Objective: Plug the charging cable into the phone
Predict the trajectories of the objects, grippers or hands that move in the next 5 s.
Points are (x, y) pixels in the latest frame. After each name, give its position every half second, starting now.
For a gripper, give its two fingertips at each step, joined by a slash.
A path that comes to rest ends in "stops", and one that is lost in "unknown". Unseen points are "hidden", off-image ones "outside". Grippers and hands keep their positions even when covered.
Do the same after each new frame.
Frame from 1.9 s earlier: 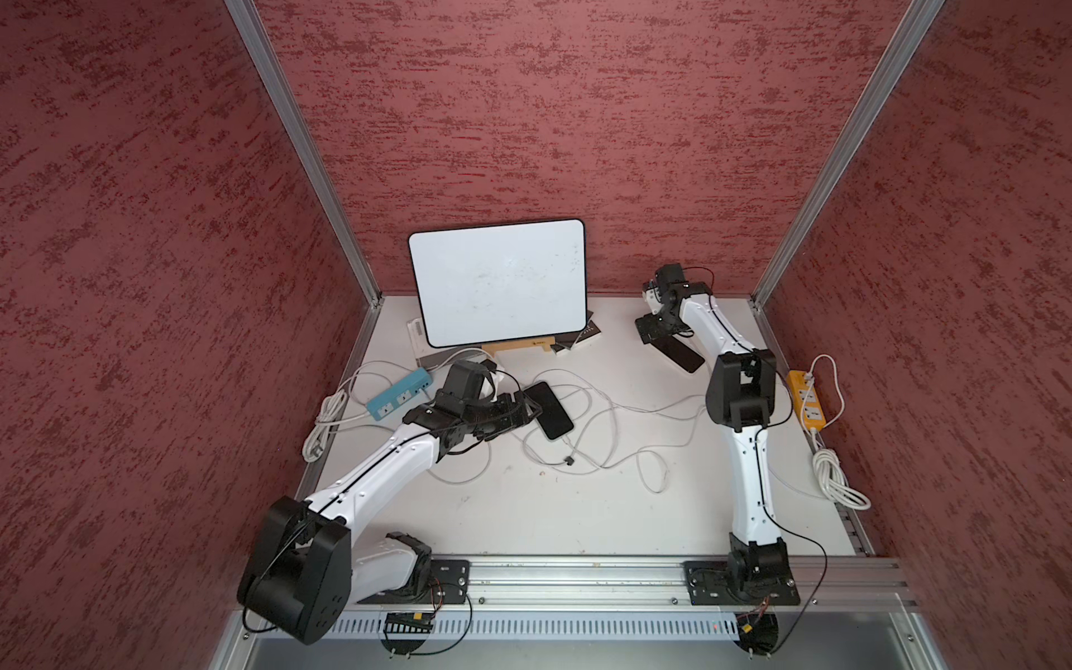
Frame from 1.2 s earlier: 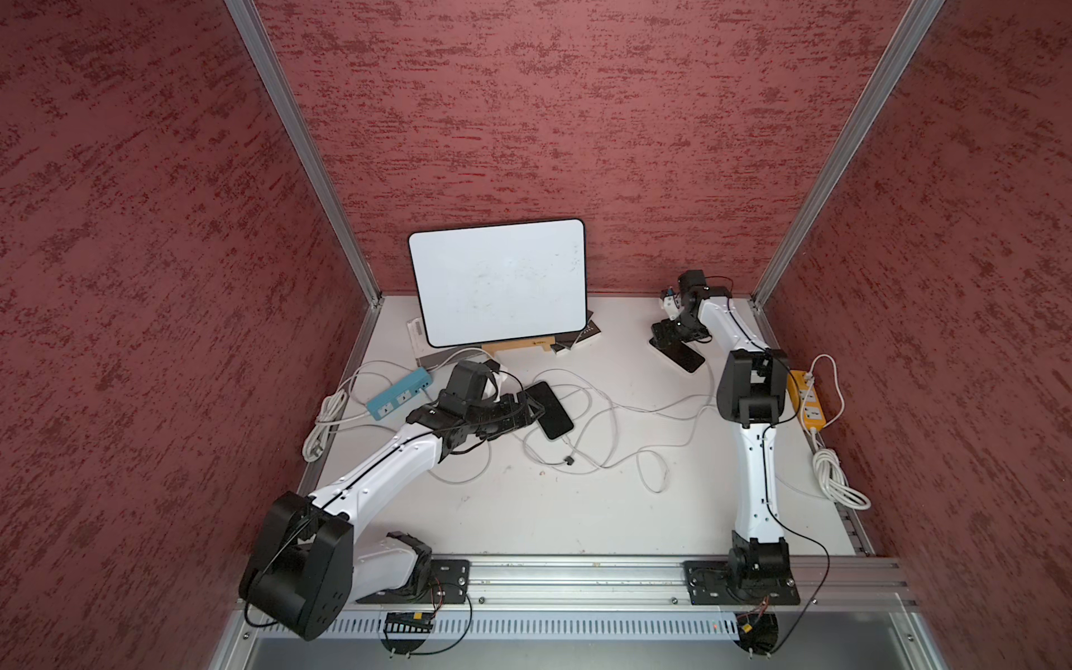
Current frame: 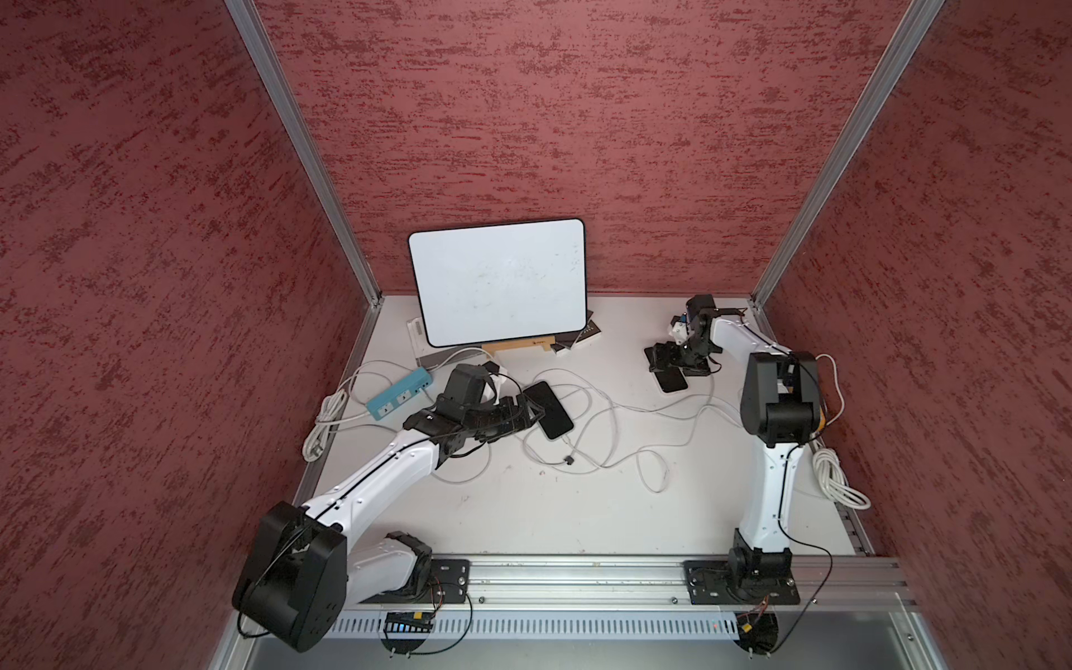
black phone with pale case: (667, 368) (660, 368) (660, 368) (651, 365) (630, 357) (576, 392) (563, 399) (561, 400) (533, 404) (509, 434) (509, 437)
robot's left gripper: (519, 423)/(544, 413) (516, 429)/(542, 418) (515, 431)/(541, 421) (515, 432)/(541, 421) (520, 422)/(543, 410) (540, 389)/(560, 378) (554, 392)/(569, 384) (563, 390)/(566, 389) (529, 391)/(532, 389) (507, 419)/(510, 417) (506, 423)/(510, 421)
robot's right gripper: (651, 370)/(683, 375) (644, 382)/(676, 379) (645, 381)/(675, 379) (646, 380)/(674, 378) (618, 372)/(646, 368) (572, 417)/(594, 403) (560, 426)/(579, 411) (559, 427)/(578, 412) (595, 363)/(632, 349) (659, 341)/(689, 339) (672, 336)/(696, 335)

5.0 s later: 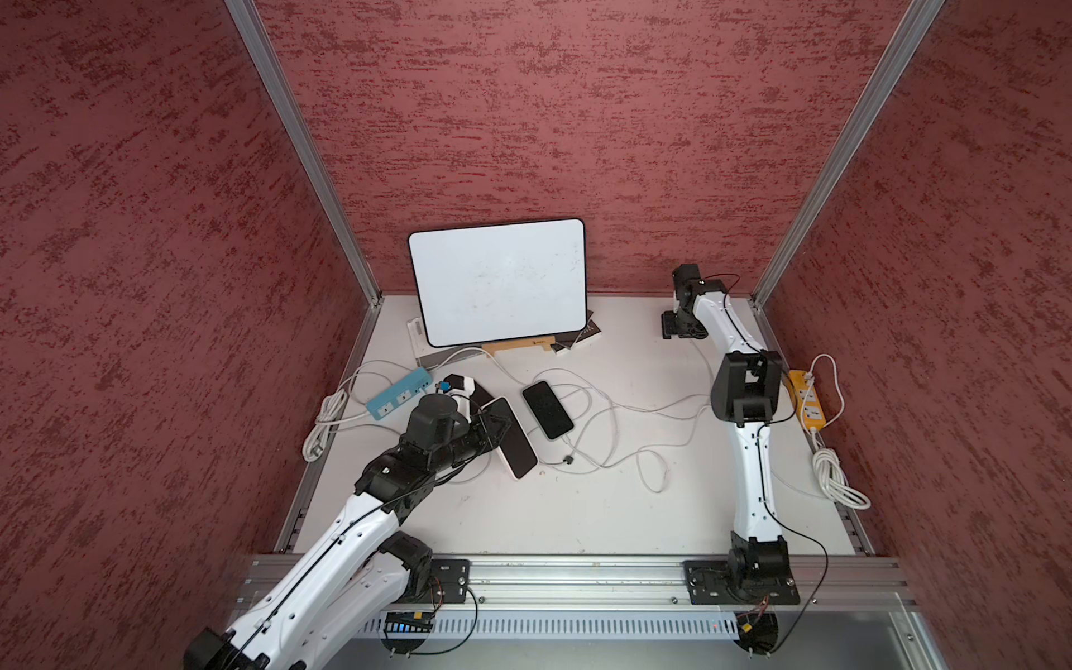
black phone with pale case: (509, 437) (509, 437) (509, 437) (509, 437) (509, 440) (509, 441) (504, 402) (500, 387) stops
white charging cable: (657, 420) (657, 420) (657, 420) (657, 420) (657, 420) (657, 424) (645, 433) (640, 444) stops
robot's left gripper: (506, 423)/(510, 421) (506, 422)/(510, 421) (507, 422)/(511, 420) (507, 423)/(511, 422) (507, 425)/(511, 423) (507, 425)/(510, 424) (501, 386)/(504, 384) (495, 371)/(497, 369) stops
robot's right gripper: (672, 336)/(696, 335) (677, 340)/(700, 340) (677, 339)/(693, 339) (676, 336)/(692, 337) (680, 336)/(685, 336) (667, 335)/(668, 335) (599, 351)/(600, 351) (572, 422)/(572, 420) (555, 436)/(556, 434) (541, 431)/(541, 430) (544, 430)/(545, 429)

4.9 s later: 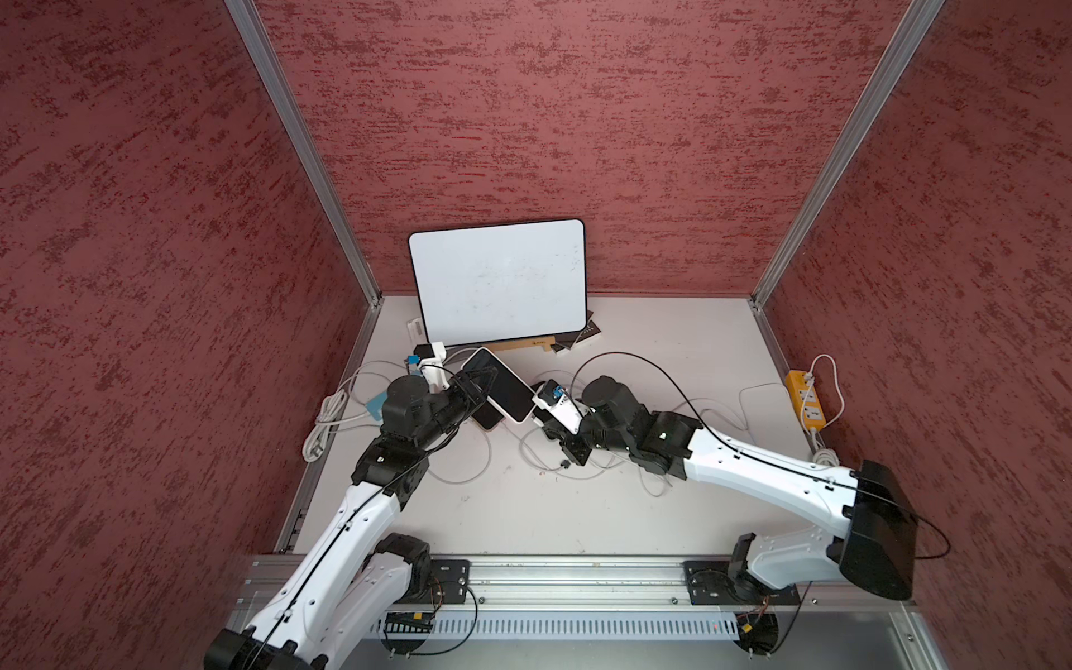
black phone with pale case: (498, 385) (498, 387) (496, 387) (494, 388) (497, 392) (504, 393) (511, 390) (527, 377) (543, 365) (599, 375) (623, 381)
white charging cable: (635, 447) (635, 447) (635, 447) (633, 447) (632, 449) (630, 456) (630, 458) (632, 456) (633, 454) (649, 455) (659, 458)
robot's left gripper: (494, 372)/(496, 369) (494, 372)/(497, 370) (493, 373)/(495, 371) (490, 375)/(492, 372) (489, 379)/(491, 377) (500, 380)/(502, 378) (503, 382)/(505, 380) (502, 381)/(505, 379) (464, 395)/(491, 376) (446, 425)/(476, 401) (433, 428)/(464, 402)
robot's right gripper: (544, 431)/(545, 429) (542, 427)/(543, 425) (540, 425)/(541, 423) (534, 423)/(535, 422) (526, 438)/(546, 404) (524, 430)/(545, 397) (502, 431)/(522, 399) (493, 425)/(512, 403) (537, 389)/(562, 375) (614, 390)/(642, 387) (612, 377)/(649, 374)

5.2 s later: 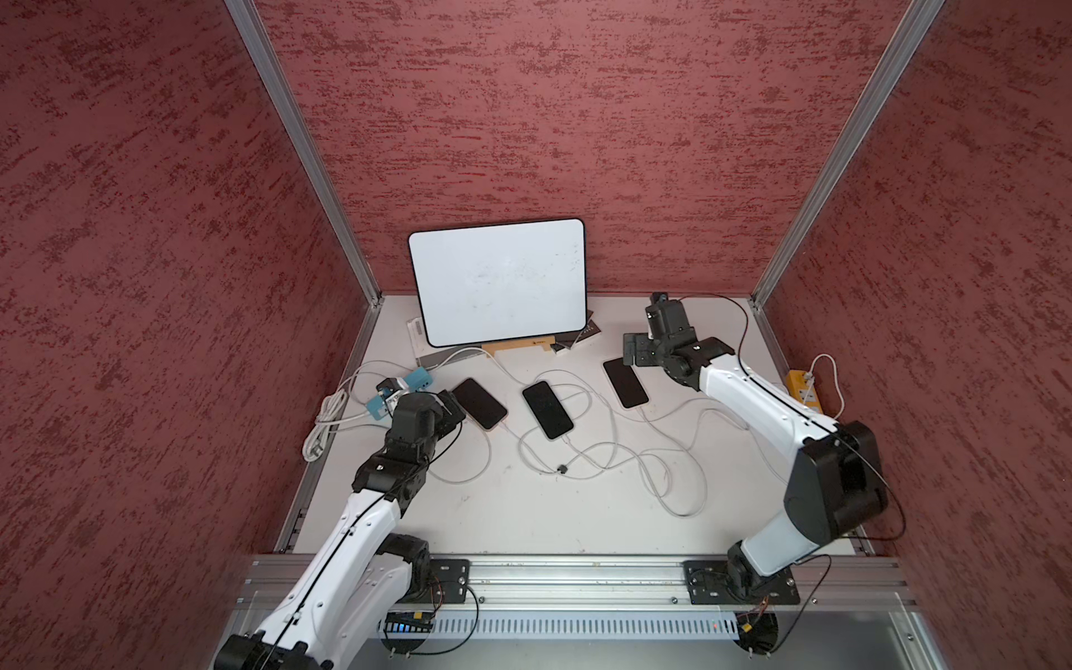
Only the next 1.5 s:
robot's left gripper: (417, 421)/(452, 395) (418, 392)/(461, 389) (420, 377)/(460, 375) (420, 373)/(459, 371)
robot's right gripper: (629, 346)/(669, 345) (692, 382)/(734, 390) (692, 374)/(733, 381) (684, 373)/(724, 377)

